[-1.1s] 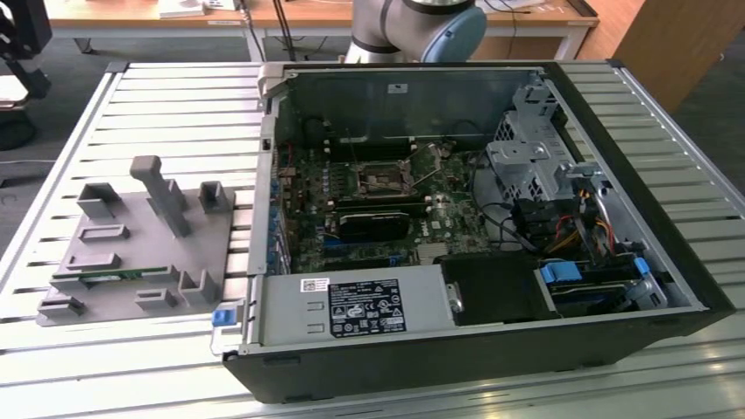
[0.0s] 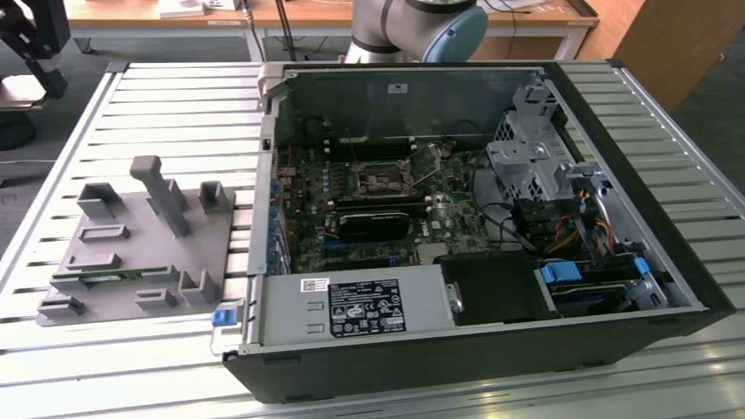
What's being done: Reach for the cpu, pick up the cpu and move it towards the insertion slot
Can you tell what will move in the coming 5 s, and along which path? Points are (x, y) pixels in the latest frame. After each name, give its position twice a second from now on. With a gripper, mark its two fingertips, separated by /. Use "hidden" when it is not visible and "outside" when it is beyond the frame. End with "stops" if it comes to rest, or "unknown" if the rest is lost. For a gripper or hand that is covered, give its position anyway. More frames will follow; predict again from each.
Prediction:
square silver CPU chip: (21, 91) (30, 91) (38, 91) (47, 91) (55, 91) (63, 90) (71, 90) (78, 90) (84, 90) (91, 90) (100, 89)
gripper: (60, 87)/(5, 88) (69, 87)/(14, 88) (79, 87)/(24, 88) (87, 87)/(33, 88) (94, 87)/(40, 88) (103, 86)/(49, 87) (110, 86)/(57, 87) (117, 86)/(64, 87) (122, 86)/(69, 87) (128, 86)/(75, 87) (137, 85)/(85, 86)

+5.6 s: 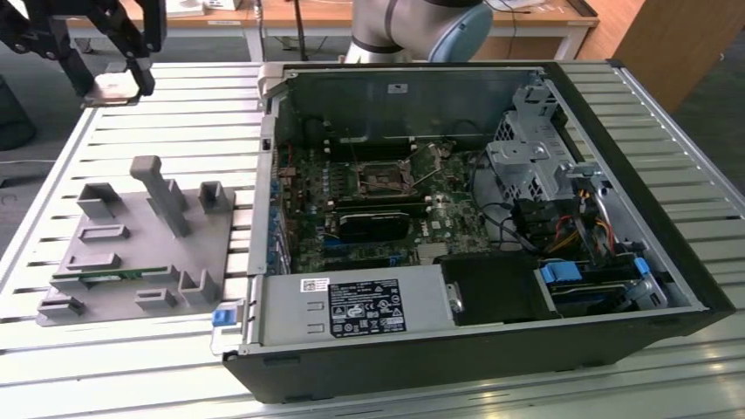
square silver CPU chip: (113, 88) (127, 88) (141, 88) (155, 88) (169, 88) (184, 88) (200, 87) (216, 87) (231, 86) (246, 86) (260, 84)
gripper: (150, 85)/(98, 86) (164, 85)/(112, 86) (177, 84)/(126, 85) (190, 84)/(140, 85) (204, 84)/(154, 85) (218, 83)/(169, 84) (232, 83)/(184, 84) (247, 83)/(199, 84) (263, 82)/(215, 83) (279, 82)/(231, 83) (293, 81)/(246, 82)

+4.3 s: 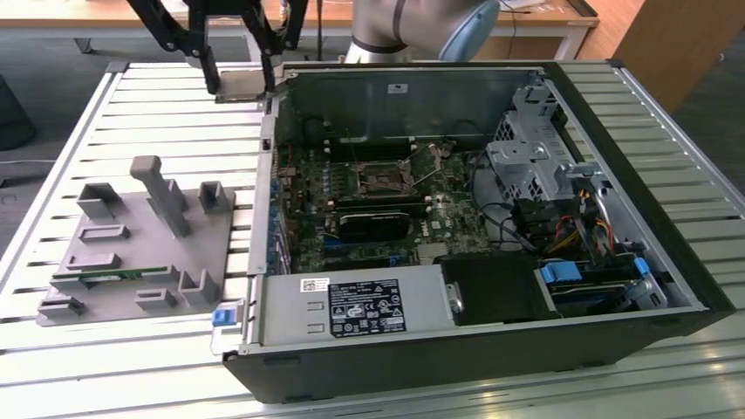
square silver CPU chip: (241, 86) (255, 85) (268, 83) (282, 81) (296, 80) (308, 77) (319, 74) (331, 69) (346, 63) (362, 59) (373, 55)
gripper: (272, 82)/(224, 83) (287, 82)/(240, 83) (301, 81)/(254, 82) (314, 80)/(268, 81) (327, 77)/(281, 78) (337, 73)/(292, 74) (345, 69)/(301, 70) (357, 65)/(314, 66) (370, 61)/(328, 61) (385, 56)/(344, 57) (397, 50)/(357, 51)

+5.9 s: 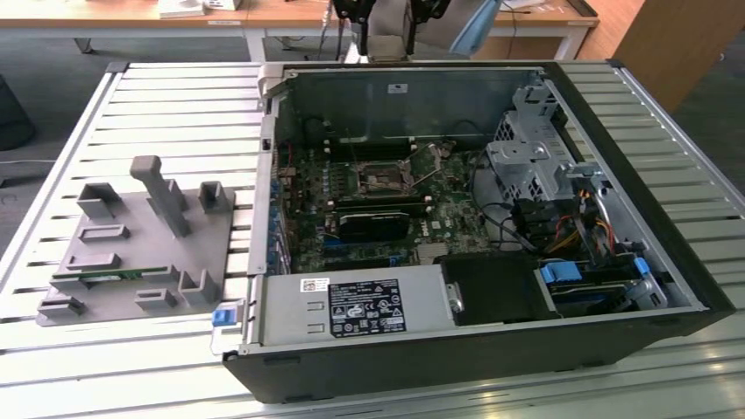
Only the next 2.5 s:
square silver CPU chip: (387, 49) (395, 47) (403, 46) stops
gripper: (407, 46)/(369, 46) (417, 44)/(379, 45) (424, 44)/(387, 44) stops

